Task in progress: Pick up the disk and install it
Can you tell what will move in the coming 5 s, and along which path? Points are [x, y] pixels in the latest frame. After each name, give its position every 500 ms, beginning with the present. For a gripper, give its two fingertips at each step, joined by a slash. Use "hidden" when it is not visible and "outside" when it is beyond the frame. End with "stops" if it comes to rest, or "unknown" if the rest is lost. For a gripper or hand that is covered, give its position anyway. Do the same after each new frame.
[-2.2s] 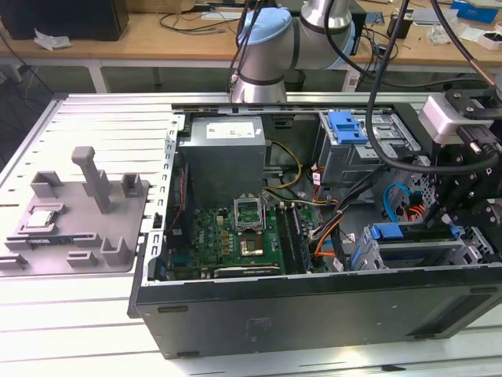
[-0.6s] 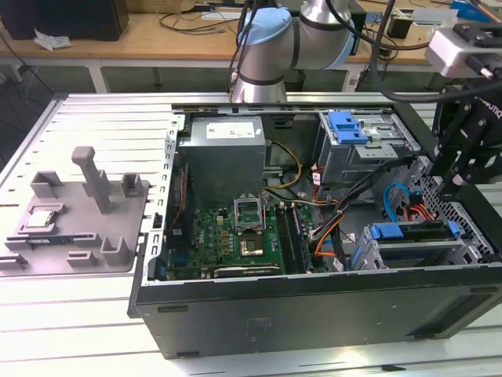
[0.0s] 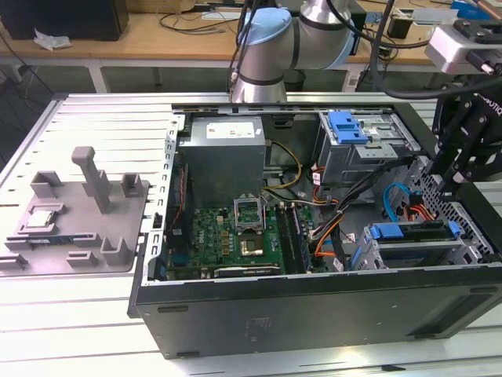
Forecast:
gripper: [435, 174]/[445, 190] [435, 174]/[445, 190] [435, 174]/[445, 190] [433, 177]/[444, 191] [423, 180]/[435, 192] [420, 180]/[431, 191] [418, 180]/[430, 191] [416, 181]/[427, 193] [415, 183]/[426, 194] [414, 185]/[425, 196] [415, 189]/[422, 196]

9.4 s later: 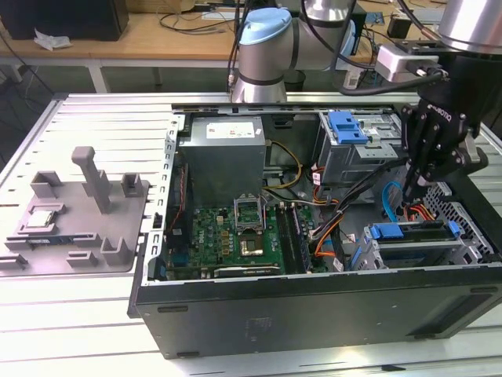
gripper: [410, 192]/[414, 197] [412, 193]/[416, 198] [417, 195]/[420, 200] [418, 196]/[421, 202] [416, 193]/[419, 198] [417, 194]/[419, 197] [416, 194]/[418, 197] [412, 194]/[414, 197] [412, 196]/[414, 199] [416, 199]/[418, 203] [421, 200]/[423, 203]

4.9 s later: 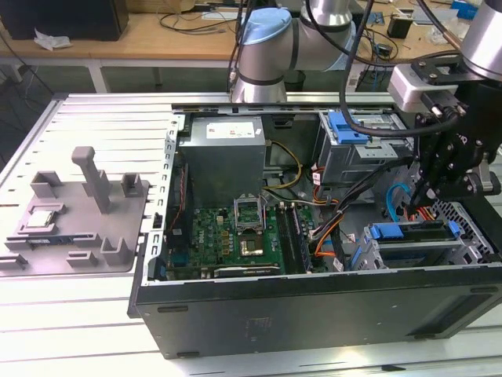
gripper: [420, 199]/[422, 203] [426, 205]/[428, 209] [425, 206]/[427, 209] [426, 207]/[428, 211] [423, 207]/[425, 211] [423, 207]/[426, 211] [425, 209]/[427, 213] stops

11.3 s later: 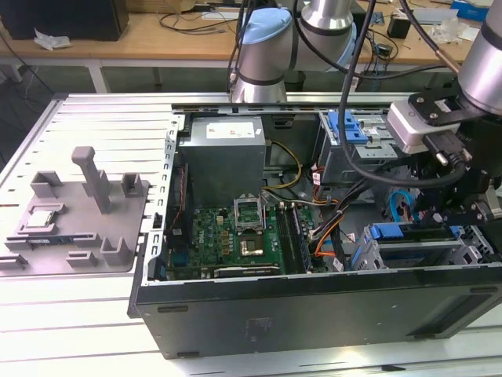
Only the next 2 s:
gripper: [420, 210]/[428, 223] [424, 200]/[432, 213] [422, 191]/[431, 204] [418, 188]/[422, 194] [407, 189]/[407, 190]

